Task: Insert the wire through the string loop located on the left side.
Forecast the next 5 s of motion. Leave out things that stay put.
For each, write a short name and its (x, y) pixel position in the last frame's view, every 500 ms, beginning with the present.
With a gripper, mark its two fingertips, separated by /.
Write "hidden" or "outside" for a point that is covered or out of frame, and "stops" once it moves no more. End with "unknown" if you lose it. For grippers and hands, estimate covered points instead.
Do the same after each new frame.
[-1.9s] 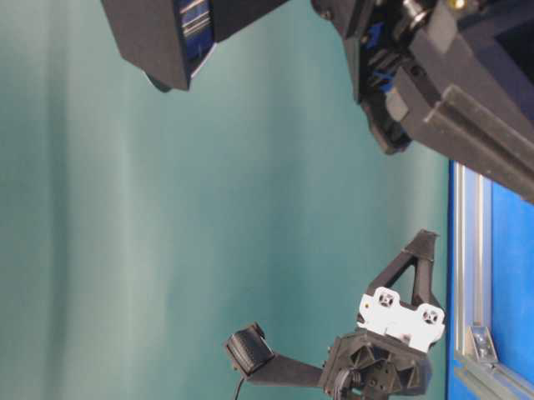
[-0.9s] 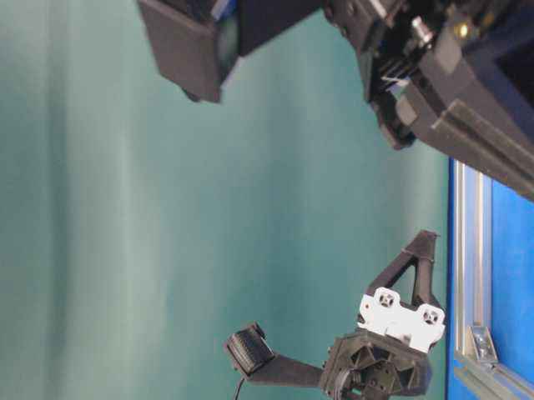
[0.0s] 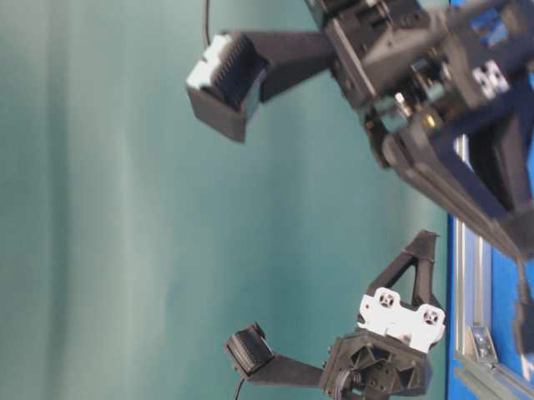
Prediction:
left gripper: (431, 233)/(426, 231) (431, 233)/(426, 231) (431, 233)/(426, 231) (431, 233)/(426, 231) (431, 233)/(426, 231) (431, 233)/(426, 231) (432, 233)/(427, 231) (433, 235)/(428, 233) (435, 236)/(430, 235) (434, 310)/(428, 309) (431, 394)/(426, 392)

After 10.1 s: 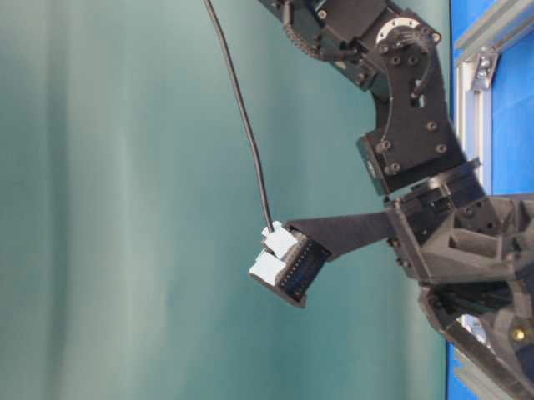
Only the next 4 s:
right gripper: outside outside outside outside outside outside outside (402, 386)/(392, 377) (385, 383)/(377, 373)

